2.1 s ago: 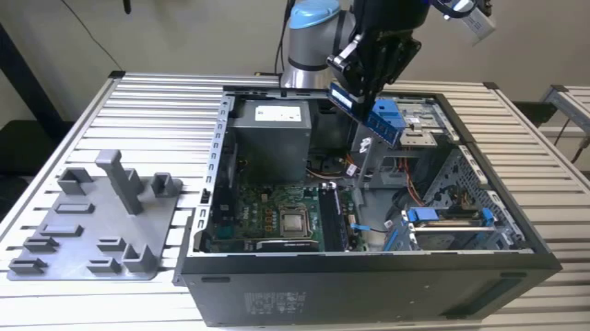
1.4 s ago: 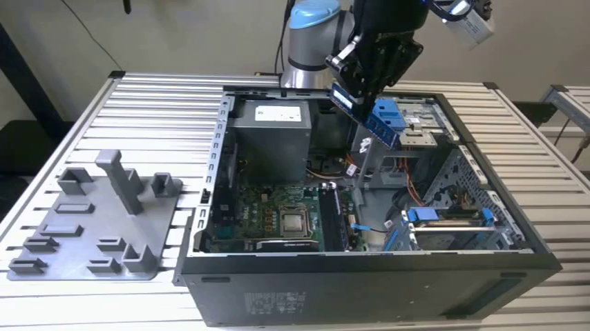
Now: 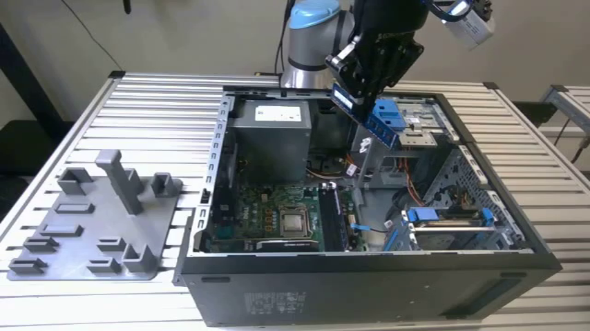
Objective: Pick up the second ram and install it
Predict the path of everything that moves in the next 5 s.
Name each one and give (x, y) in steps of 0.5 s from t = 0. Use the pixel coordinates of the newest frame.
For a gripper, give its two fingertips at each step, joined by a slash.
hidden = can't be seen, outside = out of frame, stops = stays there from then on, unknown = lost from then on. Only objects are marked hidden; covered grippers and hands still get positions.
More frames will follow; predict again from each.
blue RAM stick: (364, 115) (364, 116) (363, 117) (362, 120) (361, 123) (361, 126) (361, 128) (360, 131) (360, 132) stops
gripper: (362, 113)/(359, 114) (362, 113)/(359, 114) (361, 115)/(359, 116) (361, 118)/(358, 119) (361, 121)/(358, 122) (361, 124)/(358, 124) (361, 125)/(358, 126) stops

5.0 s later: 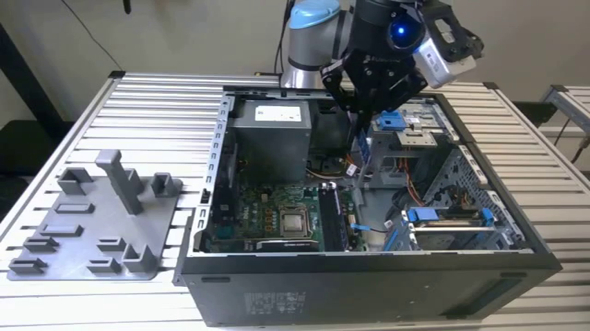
blue RAM stick: (360, 136) (360, 138) (359, 141) (358, 143) (358, 145) (357, 146) (357, 147) stops
gripper: (360, 130)/(357, 130) (360, 131)/(357, 131) (360, 133)/(357, 133) (359, 135)/(356, 135) (358, 137)/(355, 137) (358, 137)/(355, 137) (358, 138)/(355, 138) stops

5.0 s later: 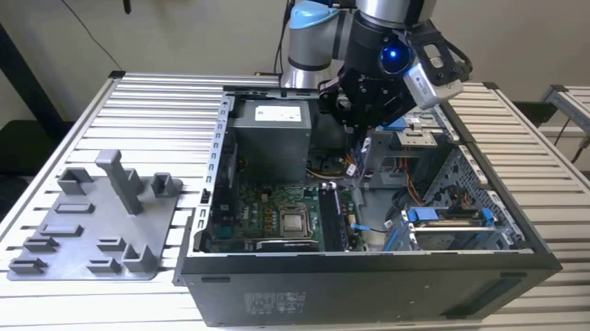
blue RAM stick: (356, 152) (355, 155) (355, 157) (354, 160) (354, 163) (353, 166) (351, 172) (348, 177) (346, 182) (344, 187) (342, 192)
gripper: (357, 142)/(354, 142) (357, 144)/(354, 144) (356, 146)/(353, 146) (355, 148)/(353, 148) (355, 150)/(352, 150) (354, 154)/(352, 154) (353, 158)/(350, 158) (350, 162)/(347, 162) (346, 167)/(343, 167) (344, 171)/(341, 171) (343, 174)/(340, 174)

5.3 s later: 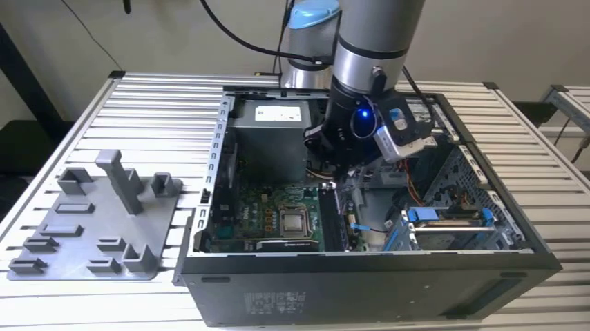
blue RAM stick: (341, 195) (340, 200) (338, 204) (336, 209) (335, 212) (334, 215) (333, 218) (332, 221) stops
gripper: (342, 177)/(339, 177) (340, 180)/(337, 180) (338, 184)/(336, 184) (337, 188)/(334, 188) (335, 193)/(332, 193) (334, 195)/(331, 195) (333, 200)/(331, 200) (333, 206)/(331, 206) stops

